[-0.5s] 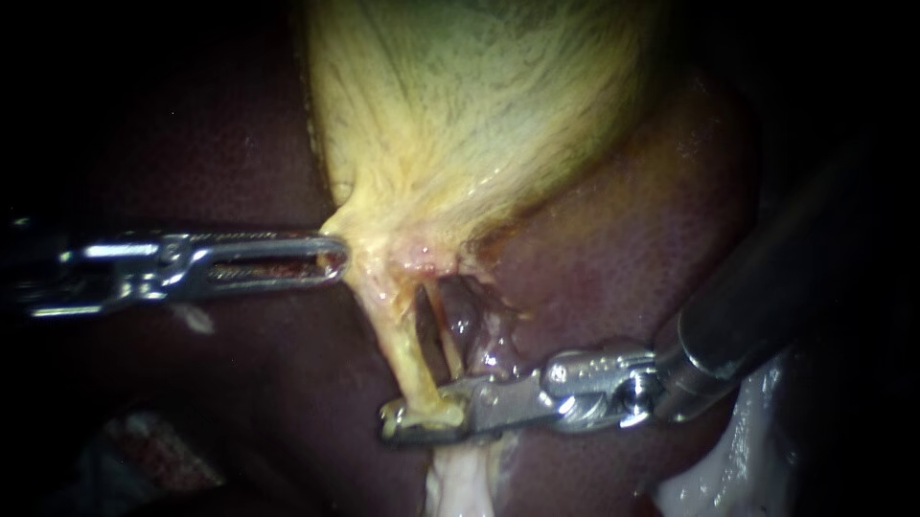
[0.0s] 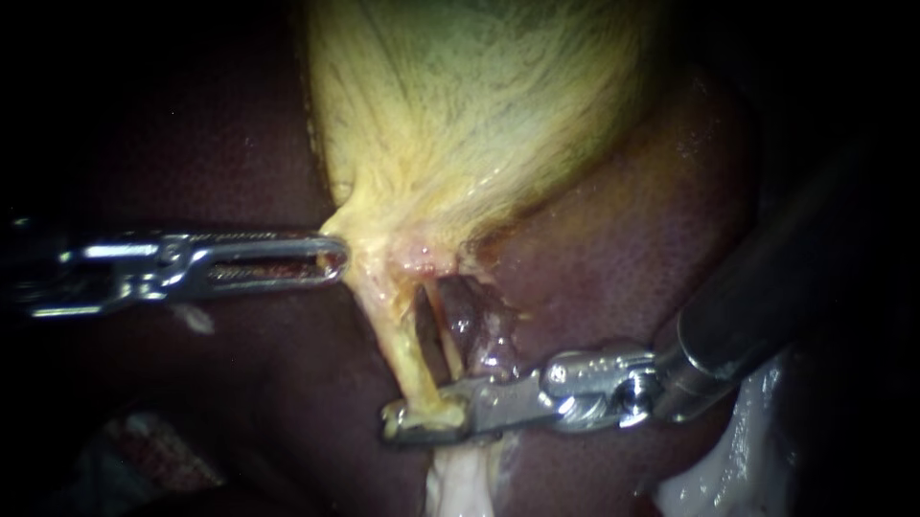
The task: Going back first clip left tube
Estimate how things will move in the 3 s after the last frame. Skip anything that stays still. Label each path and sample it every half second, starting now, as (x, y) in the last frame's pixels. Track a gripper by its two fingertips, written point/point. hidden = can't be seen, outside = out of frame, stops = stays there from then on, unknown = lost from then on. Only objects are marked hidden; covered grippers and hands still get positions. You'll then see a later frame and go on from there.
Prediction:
pale plastic surgical clip: (424, 416) (425, 409) (426, 401) (427, 393) (430, 393) (435, 397) (437, 401)
thick yellowish duct: (408, 360) (409, 359) (410, 358) (411, 356) (417, 357) (433, 359) (441, 362)
thin reddish artery: (446, 333) (446, 334) (447, 335) (447, 336) (452, 337) (466, 340) (476, 345)
left gripper: (348, 251)/(346, 264) (348, 252)/(346, 265) (348, 252)/(346, 265) (348, 253)/(346, 266) (361, 251)/(360, 264) (399, 255)/(398, 267) (427, 263)/(425, 274)
right gripper: (384, 411)/(382, 437) (430, 374)/(430, 421) (476, 338)/(478, 406) (522, 302)/(526, 391) (553, 286)/(555, 381) (559, 288)/(561, 383) (561, 289)/(562, 385)

